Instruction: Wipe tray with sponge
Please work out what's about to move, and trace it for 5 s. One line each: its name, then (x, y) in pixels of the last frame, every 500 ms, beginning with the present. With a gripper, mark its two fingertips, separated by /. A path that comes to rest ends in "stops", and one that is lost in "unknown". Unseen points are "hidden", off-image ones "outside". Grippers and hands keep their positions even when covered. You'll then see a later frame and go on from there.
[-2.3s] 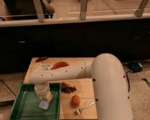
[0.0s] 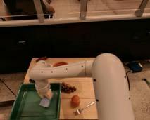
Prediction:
blue sponge: (45, 102) (42, 97) (38, 102) (42, 110) (44, 103) (44, 98) (39, 105) (47, 107) (49, 102) (44, 99) (41, 99)
robot's right gripper: (44, 100)/(43, 99) (41, 95)/(40, 95) (36, 100)/(35, 100) (40, 108)/(39, 108) (47, 101)/(46, 100) (42, 96)/(41, 96) (36, 103)/(35, 104) (46, 106)/(45, 106) (50, 99)/(48, 99) (40, 98)/(39, 98) (39, 98)/(37, 99)

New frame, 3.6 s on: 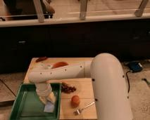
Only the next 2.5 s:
blue sponge: (50, 107) (48, 101) (42, 99) (41, 99) stops
robot's right gripper: (48, 105)/(46, 105) (49, 99)/(48, 99) (39, 98)/(38, 99) stops

